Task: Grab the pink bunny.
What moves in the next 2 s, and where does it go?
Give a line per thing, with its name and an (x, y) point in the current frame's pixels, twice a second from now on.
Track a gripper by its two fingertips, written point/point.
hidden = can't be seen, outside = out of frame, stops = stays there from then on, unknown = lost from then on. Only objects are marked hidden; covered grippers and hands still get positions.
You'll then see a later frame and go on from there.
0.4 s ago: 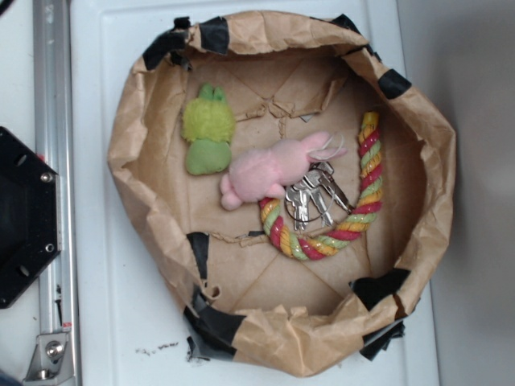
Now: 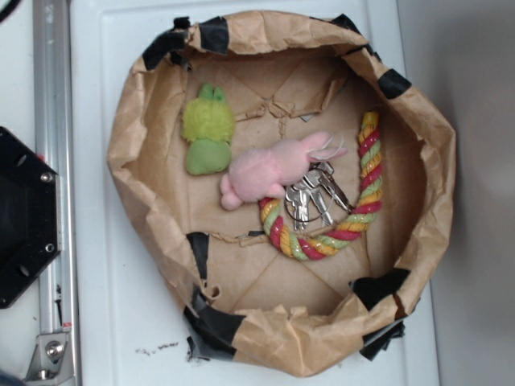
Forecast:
pink plush bunny: (275, 169) (275, 169) (275, 164) (266, 175) (257, 186)
robot's right gripper: outside (203, 119)/(213, 202) (278, 141)/(283, 208) (274, 151)/(276, 205) (263, 166)/(264, 225)

